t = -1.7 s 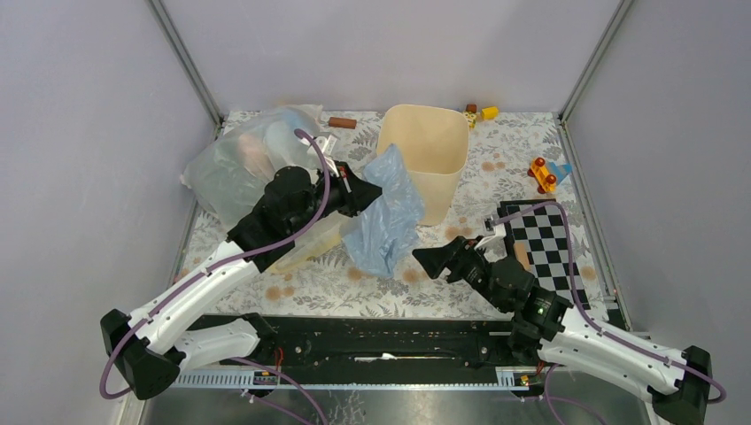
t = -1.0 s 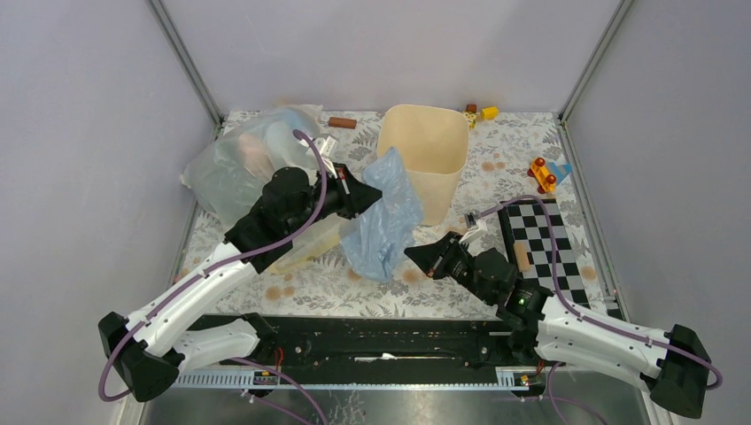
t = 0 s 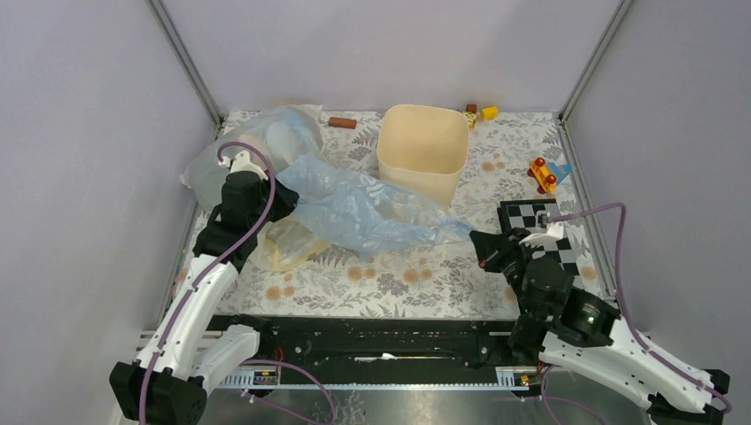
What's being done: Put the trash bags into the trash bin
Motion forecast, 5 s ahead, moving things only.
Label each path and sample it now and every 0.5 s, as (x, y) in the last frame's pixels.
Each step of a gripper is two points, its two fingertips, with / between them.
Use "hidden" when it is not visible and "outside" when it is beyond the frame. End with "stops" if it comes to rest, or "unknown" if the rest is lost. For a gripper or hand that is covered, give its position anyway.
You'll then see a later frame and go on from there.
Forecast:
blue plastic trash bag: (366, 211) (387, 218) (397, 242) (392, 249) (392, 253) (409, 238) (412, 240) (406, 245) (398, 252) (394, 264) (463, 201)
pale yellow plastic bag: (303, 232) (307, 225) (310, 217) (311, 209) (309, 208) (309, 208) (312, 211) (312, 212) (312, 215) (311, 220) (310, 223)
robot's left gripper: (294, 195)/(296, 194) (306, 213)/(328, 203) (312, 219)/(335, 212) (336, 251)/(359, 251) (355, 277)/(356, 277) (339, 256)/(339, 256) (354, 247)/(354, 247) (357, 247)/(357, 247) (366, 250)/(366, 250) (371, 236)/(371, 236) (364, 179)/(364, 179)
robot's right gripper: (472, 231)/(472, 231) (512, 182)/(512, 182) (436, 206)/(436, 206) (429, 219)/(429, 219) (443, 229)/(443, 229) (501, 220)/(501, 220) (458, 231)/(492, 223) (422, 262)/(449, 238) (381, 267)/(398, 234) (393, 252)/(393, 252) (474, 180)/(474, 180)

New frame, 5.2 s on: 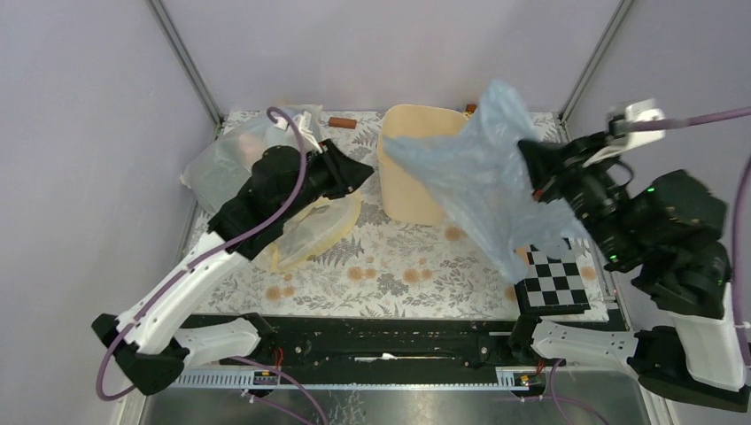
blue plastic trash bag: (490, 176) (481, 153) (467, 142) (452, 155) (448, 180) (451, 201) (442, 216) (433, 230) (436, 228) stops
beige trash bin: (422, 162) (422, 164) (421, 166) (418, 171) (412, 182) (408, 196) (405, 211) (402, 225) stops
robot's left gripper: (364, 169)/(372, 167) (358, 141)/(388, 135) (371, 134)/(394, 129) (381, 137)/(387, 136) (380, 141)/(380, 141) (375, 163)/(375, 163) (365, 178)/(374, 177) (358, 179)/(376, 178) (359, 173)/(382, 176) (416, 182)/(436, 195) (422, 173)/(443, 189)
robot's right gripper: (517, 139)/(517, 139) (428, 104)/(428, 104) (428, 110)/(428, 110) (412, 131)/(412, 131) (405, 155)/(405, 155) (403, 191)/(403, 191) (379, 204)/(395, 194) (385, 180)/(412, 162) (452, 178)/(486, 164) (480, 193)/(503, 190) (471, 180)/(471, 180)

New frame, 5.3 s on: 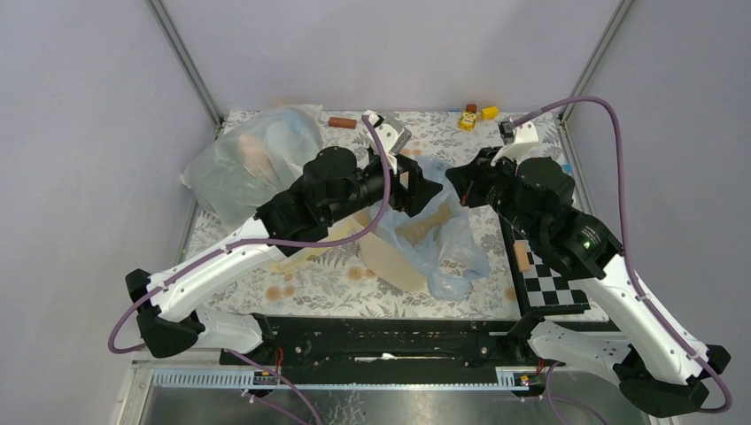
blue plastic trash bag: (437, 225) (437, 227) (430, 220) (420, 198) (422, 200) (416, 201) (403, 205) (398, 211) (399, 219) (400, 221) (403, 224)
robot's left gripper: (419, 164)/(442, 185) (406, 160)/(431, 179) (407, 158)/(407, 158) (369, 137)/(369, 137) (370, 143)/(370, 143) (364, 154)/(364, 154) (333, 165)/(333, 165) (326, 186)/(326, 186) (314, 194)/(314, 194) (327, 205)/(327, 205) (314, 198)/(334, 193)
robot's right gripper: (448, 170)/(448, 170) (420, 155)/(420, 155) (428, 157)/(441, 156) (434, 196)/(468, 190) (466, 219)/(500, 221) (465, 247)/(478, 251) (457, 256)/(468, 258) (451, 255)/(471, 255) (446, 276)/(468, 276) (460, 257)/(485, 258) (460, 246)/(487, 233)

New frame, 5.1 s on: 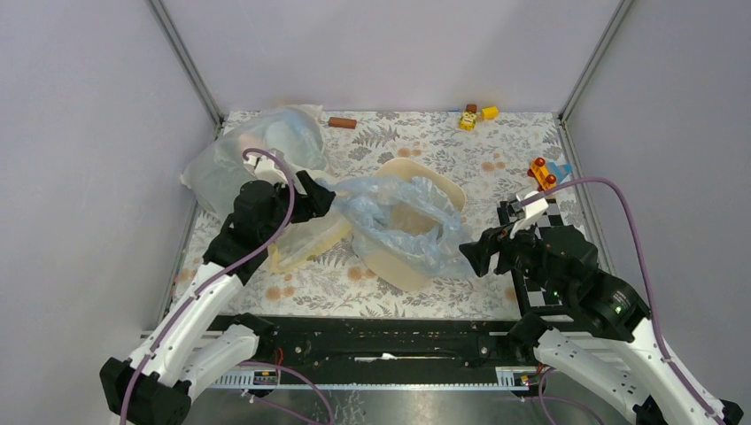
blue plastic trash bag: (404, 224) (408, 224) (406, 224) (407, 217) (405, 215) (408, 215) (408, 211) stops
robot's left gripper: (309, 196)/(333, 191) (295, 178)/(326, 175) (302, 177)/(333, 176) (313, 183)/(341, 178) (295, 174)/(325, 173) (313, 190)/(341, 199) (333, 182)/(333, 182) (343, 171)/(343, 171) (356, 189)/(356, 189) stops
robot's right gripper: (460, 245)/(485, 231) (431, 218)/(446, 202) (429, 206)/(429, 206) (431, 176)/(431, 176) (432, 165)/(432, 165) (430, 166)/(430, 166) (433, 159)/(433, 159) (433, 144)/(433, 144) (431, 160)/(431, 160) (439, 148)/(459, 146) (474, 193)/(501, 192)

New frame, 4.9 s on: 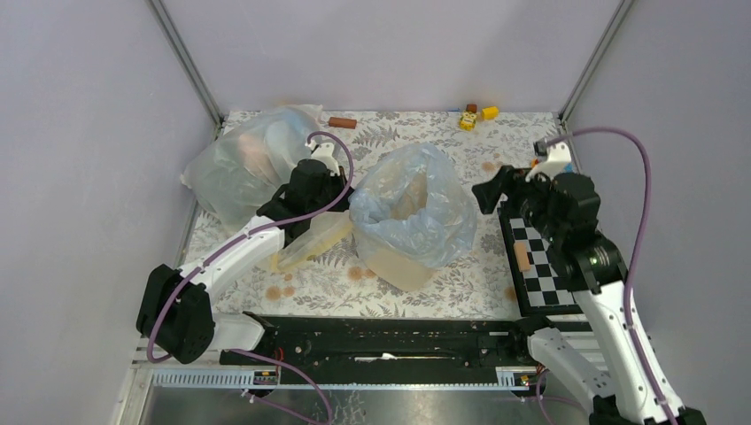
pale yellow plastic bag: (310, 230) (310, 230) (310, 230) (310, 230) (310, 230) (308, 222) (307, 215) stops
robot's left gripper: (357, 194)/(357, 194) (357, 193)/(357, 193) (356, 199)/(356, 199) (358, 213)/(358, 213) (360, 215)/(360, 215) (364, 231)/(364, 231) (359, 240)/(359, 240) (351, 254)/(351, 254) (356, 256)/(356, 256) stops
robot's right gripper: (474, 186)/(501, 185) (466, 217)/(486, 219) (461, 239)/(461, 239) (452, 254)/(452, 254) (447, 259)/(447, 259) (446, 257)/(449, 259) (452, 227)/(473, 235) (483, 188)/(495, 191) (421, 201)/(421, 201) (408, 232)/(408, 232) (412, 250)/(412, 250)

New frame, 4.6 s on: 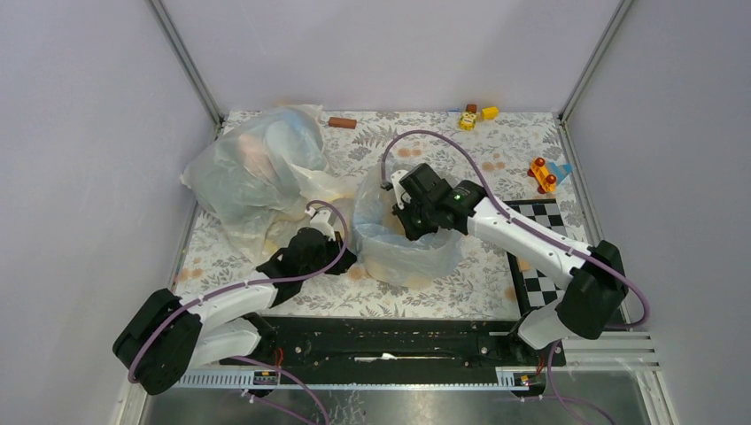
pale yellow plastic bag: (307, 215) (307, 215) (307, 215) (307, 215) (307, 215) (309, 218) (311, 227) stops
robot's left gripper: (356, 257)/(356, 257) (357, 257)/(357, 257) (356, 255)/(356, 255) (357, 254)/(357, 254) (348, 248)/(358, 249) (331, 229)/(350, 230) (347, 185)/(364, 186) (366, 190)/(370, 191) (367, 190)/(371, 190) (356, 185)/(375, 188) (336, 180)/(359, 183)
robot's right gripper: (409, 239)/(409, 239) (411, 252)/(411, 252) (413, 260)/(413, 260) (410, 260)/(410, 260) (408, 267)/(408, 267) (410, 267)/(410, 267) (410, 267)/(410, 267) (410, 264)/(410, 264) (408, 246)/(408, 246) (408, 201)/(432, 191) (452, 198)/(479, 194)

